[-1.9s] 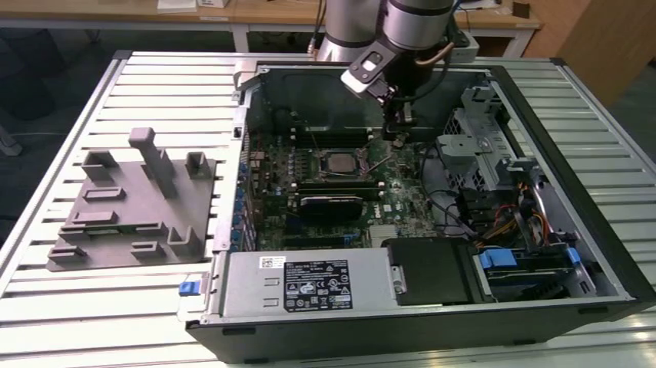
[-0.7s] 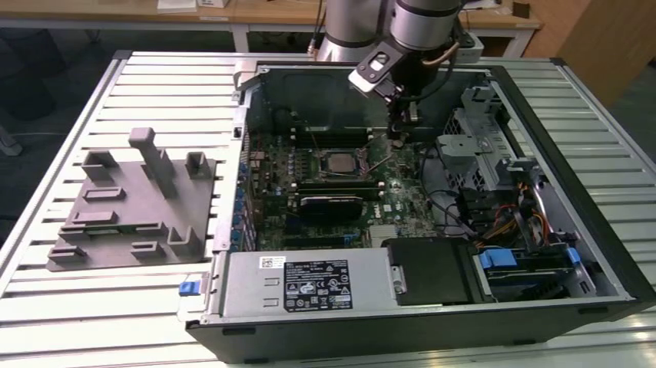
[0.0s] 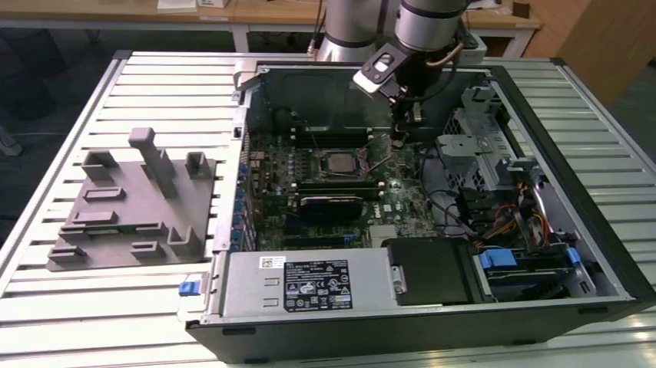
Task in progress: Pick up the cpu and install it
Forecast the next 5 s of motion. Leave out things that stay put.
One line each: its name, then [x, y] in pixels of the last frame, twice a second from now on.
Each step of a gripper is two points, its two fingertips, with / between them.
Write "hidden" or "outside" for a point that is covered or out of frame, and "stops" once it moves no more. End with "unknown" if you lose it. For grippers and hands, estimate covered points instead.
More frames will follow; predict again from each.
gripper: [394, 142]/[394, 142] [396, 143]/[396, 142] [396, 144]/[396, 144] [395, 147]/[395, 147] [393, 148]/[393, 148] [391, 149]/[391, 149] [388, 149]/[388, 149] [386, 149]/[386, 149] [384, 150]/[384, 149] stops

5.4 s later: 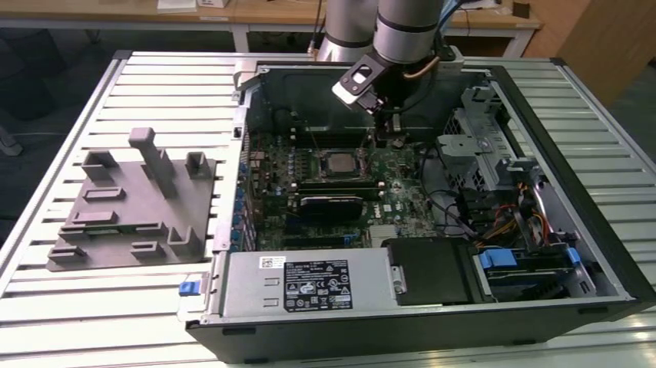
gripper: [378, 150]/[378, 150] [377, 150]/[377, 150] [376, 150]/[375, 150] [373, 150]/[373, 150] [370, 150]/[370, 150] [369, 151]/[369, 150] [367, 151]/[367, 151] [365, 151]/[365, 151] stops

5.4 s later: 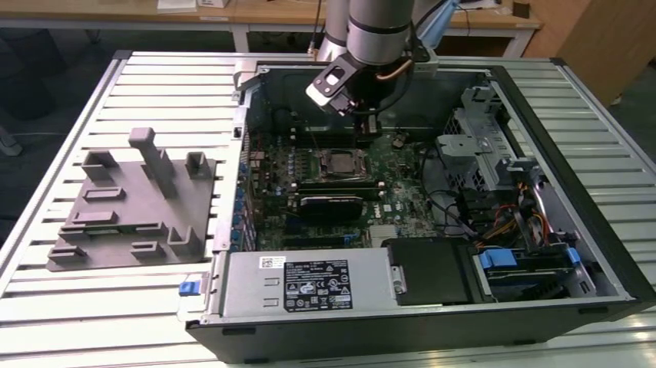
metal CPU socket cover plate: [355, 150] [352, 152] [349, 153] [346, 155] [345, 156] [344, 157] [343, 159] stops
gripper: [358, 151]/[358, 151] [354, 152]/[354, 152] [348, 152]/[348, 152] [345, 153]/[345, 153] [343, 154]/[343, 153] [341, 155]/[341, 154] [339, 157]/[339, 156] [333, 159]/[333, 158] [330, 161]/[330, 160] stops

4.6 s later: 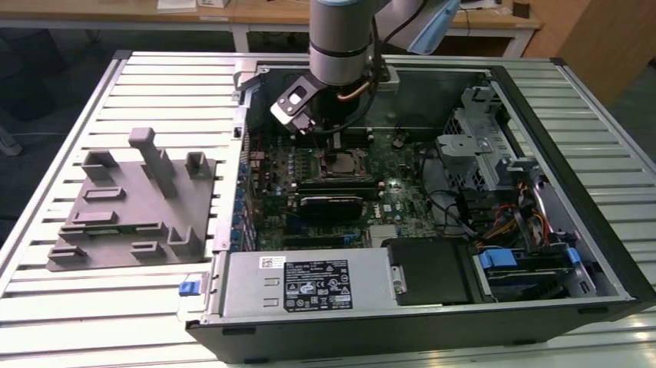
gripper: [329, 164]/[329, 163] [329, 165]/[329, 165] [330, 166]/[330, 165] [332, 166]/[332, 165] [333, 165]/[333, 164] [333, 161]/[333, 161] [333, 158]/[333, 158] [336, 158]/[336, 158] [340, 158]/[340, 158] stops

